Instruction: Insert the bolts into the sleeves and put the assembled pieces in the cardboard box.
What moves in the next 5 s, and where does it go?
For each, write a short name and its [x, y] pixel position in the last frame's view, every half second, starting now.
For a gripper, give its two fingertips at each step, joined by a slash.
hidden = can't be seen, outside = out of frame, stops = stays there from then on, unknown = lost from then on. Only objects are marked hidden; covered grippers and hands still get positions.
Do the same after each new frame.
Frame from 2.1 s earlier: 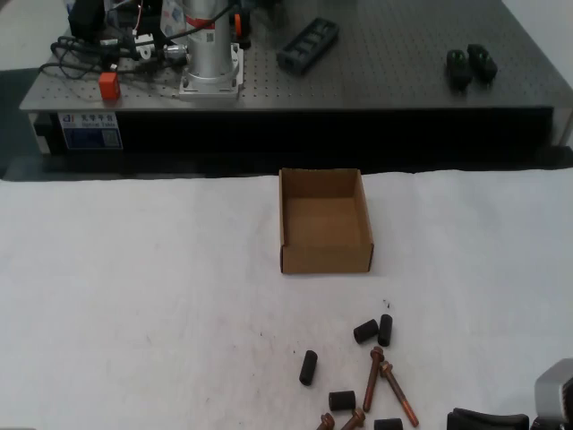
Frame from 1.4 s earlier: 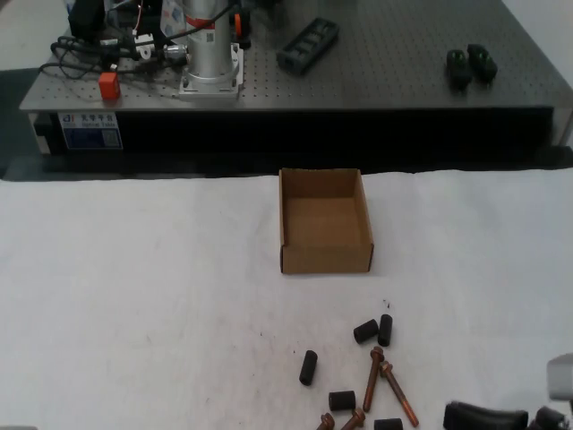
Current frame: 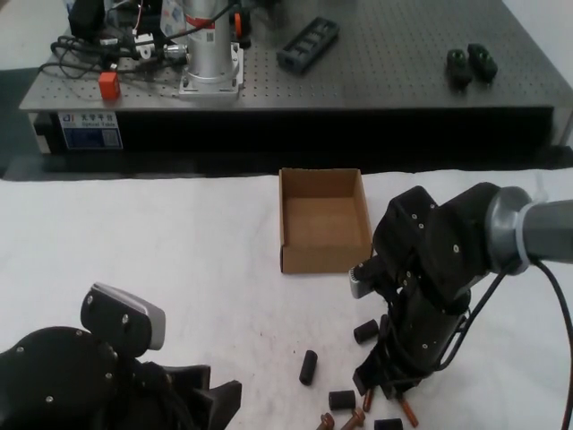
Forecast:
copper bolt: [399, 392] [410, 378] [497, 353] [522, 361] [485, 317] [381, 181] [352, 191] [353, 212] [350, 227] [318, 235] [322, 170]
black sleeve: [308, 367] [308, 367] [308, 367] [307, 367] [316, 342] [337, 279] [342, 276] [344, 286] [344, 284] [319, 223] [322, 162]
left gripper: [206, 373]/[237, 391] [245, 365]/[274, 389] [284, 345]/[313, 365] [294, 359]/[314, 370] [308, 348]/[320, 355] [338, 283]/[347, 301] [345, 282]/[353, 300] [346, 291]/[355, 310] [346, 289]/[355, 308] [321, 219]/[330, 232] [317, 161]/[327, 166]
right gripper: [388, 394]/[401, 387] [397, 374]/[412, 367] [486, 340]/[497, 328] [507, 345]/[520, 332] [472, 299]/[485, 286] [377, 163]/[387, 150] [347, 174]/[357, 158] [347, 191]/[358, 176] [343, 207]/[355, 191] [365, 233]/[373, 217] [461, 304]/[467, 290]

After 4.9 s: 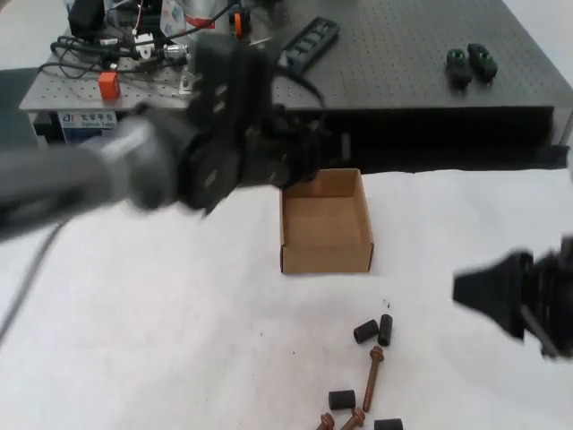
copper bolt: [317, 163] [341, 195] [350, 222] stops
black sleeve: [317, 156] [341, 186] [350, 216] stops
black sleeve: [385, 330] [385, 330] [385, 330] [385, 330] [385, 330] [385, 331] [385, 331] [417, 331] hidden [484, 353] [489, 355]
left gripper: [312, 154]/[322, 159] [334, 187]/[346, 190] [319, 191]/[347, 186] [279, 156]/[305, 160] [236, 234]/[266, 238] [238, 261]/[260, 265] [242, 277]/[264, 280] [279, 350]/[302, 357] [301, 418]/[329, 426] [301, 424]/[329, 428] [302, 425]/[328, 428]
right gripper: [455, 294]/[461, 280] [483, 347]/[492, 331] [432, 338]/[455, 316] [383, 308]/[412, 305] [385, 343]/[410, 337] [384, 344]/[403, 338] [383, 340]/[396, 338] [415, 340]/[427, 340] [467, 355]/[480, 349] [477, 360]/[488, 348] [481, 361]/[493, 348]

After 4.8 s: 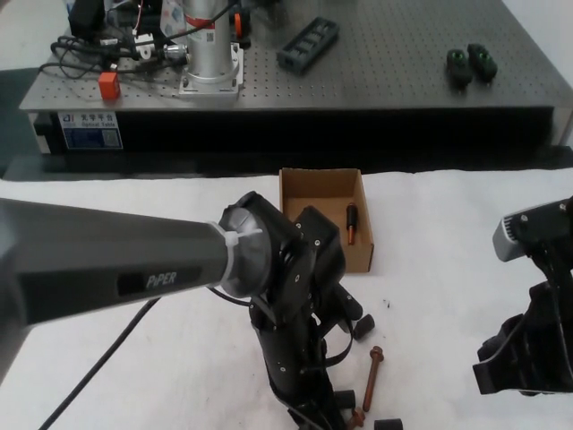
copper bolt: hidden hidden hidden [338, 323] [381, 238] [384, 235] [386, 250] [369, 218] [342, 216] [334, 224] [333, 226]
black sleeve: [489, 354] [489, 356] [489, 356] [465, 397] [386, 351] [384, 298] [385, 285] [368, 217] [341, 209] [333, 218] [332, 220]
left gripper: [299, 423]/[328, 428] [305, 427]/[329, 428] [304, 427]/[319, 428] [333, 314]/[345, 322] [382, 227]/[391, 237] [385, 224]/[394, 234] [378, 231]/[399, 247] [327, 225]/[350, 244] [298, 280]/[319, 300] [294, 294]/[313, 314] [294, 294]/[313, 314]
right gripper: [481, 360]/[493, 348] [482, 362]/[493, 349] [482, 362]/[493, 349] [457, 407]/[466, 391] [380, 363]/[386, 346] [376, 308]/[383, 292] [377, 295]/[385, 278] [360, 227]/[371, 215] [335, 210]/[347, 206] [328, 189]/[351, 187] [376, 274]/[404, 273]

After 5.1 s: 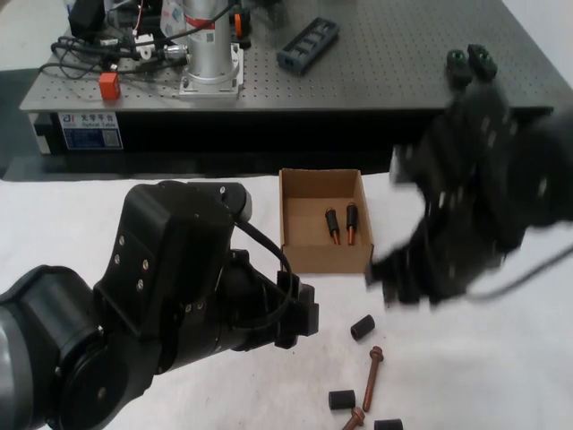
copper bolt: [372, 378] [374, 380] [380, 380] [474, 372] [531, 378] [524, 375] [480, 283] [410, 204] [381, 178] [351, 176] [318, 154]
black sleeve: [363, 327] [363, 327] [363, 327] [363, 327] [363, 328] hidden hidden [370, 254] [371, 246] [345, 201] [317, 143]
left gripper: [294, 294]/[313, 314] [294, 295]/[313, 314] [286, 309]/[310, 330] [323, 310]/[348, 326] [348, 319]/[369, 333] [353, 319]/[363, 327] [352, 263]/[365, 270] [365, 257]/[375, 273] [371, 246]/[380, 266] [343, 203]/[354, 216] [312, 145]/[325, 151]
right gripper: [388, 297]/[417, 296] [366, 383]/[390, 381] [373, 375]/[386, 373] [466, 361]/[478, 354] [521, 363]/[533, 352] [513, 360]/[525, 348] [471, 274]/[481, 262] [402, 195]/[413, 180] [374, 168]/[385, 152] [400, 179]/[410, 159] [454, 258]/[461, 238]

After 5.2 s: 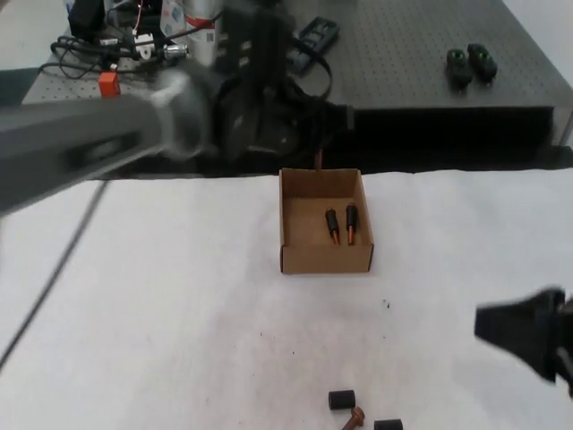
copper bolt: [319, 139] [324, 200] [310, 227] [301, 232] [299, 234] [298, 234] [298, 234] [298, 234] [298, 234] hidden hidden
black sleeve: [319, 130] [324, 193] [309, 223] [299, 231] [297, 232] [296, 232] [296, 232] [296, 232] hidden hidden hidden
black sleeve: [389, 426] [389, 426] [389, 426] [389, 426] hidden hidden hidden hidden [502, 344] [515, 329] [506, 326]
left gripper: [313, 130]/[325, 133] [315, 190]/[332, 194] [296, 206]/[329, 211] [257, 146]/[284, 151] [211, 233]/[237, 240] [202, 252]/[227, 260] [202, 254]/[227, 262] [251, 318]/[276, 328] [331, 418]/[359, 427] [338, 426]/[359, 428] [334, 369]/[347, 373]
right gripper: [476, 329]/[483, 313] [490, 376]/[495, 360] [480, 393]/[486, 376] [422, 400]/[439, 379] [386, 418]/[410, 418] [381, 423]/[403, 427] [385, 425]/[401, 427] [421, 397]/[436, 392] [496, 360]/[509, 348] [507, 347]/[520, 335] [497, 345]/[509, 333]

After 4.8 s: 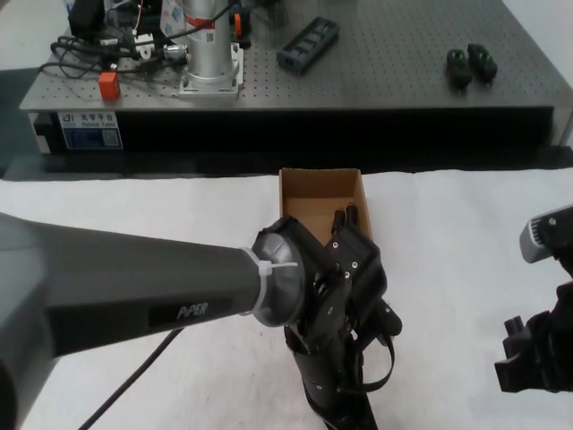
copper bolt: hidden [331, 288] [344, 239] [356, 198] [365, 195] [353, 187] [326, 197] [323, 228] [323, 232] hidden [323, 232]
black sleeve: [517, 332] [489, 315] [414, 289] [356, 258] [365, 211] [353, 177] [325, 191] [322, 224] [322, 229] hidden [322, 229]
left gripper: [339, 427]/[353, 428] [325, 281]/[338, 289] [341, 217]/[352, 228] [350, 169]/[365, 183] [327, 187]/[366, 208] [307, 225]/[353, 250] [297, 270]/[330, 296] [287, 298]/[315, 324] [264, 339]/[284, 364] [250, 351]/[266, 374] [271, 376]/[288, 402]
right gripper: [509, 350]/[522, 339] [480, 338]/[491, 323] [405, 313]/[415, 297] [347, 282]/[356, 265] [355, 228]/[366, 214] [344, 188]/[357, 179] [319, 194]/[336, 192] [330, 224]/[355, 221] [343, 281]/[370, 276] [335, 366]/[354, 365] [351, 356]/[365, 351]

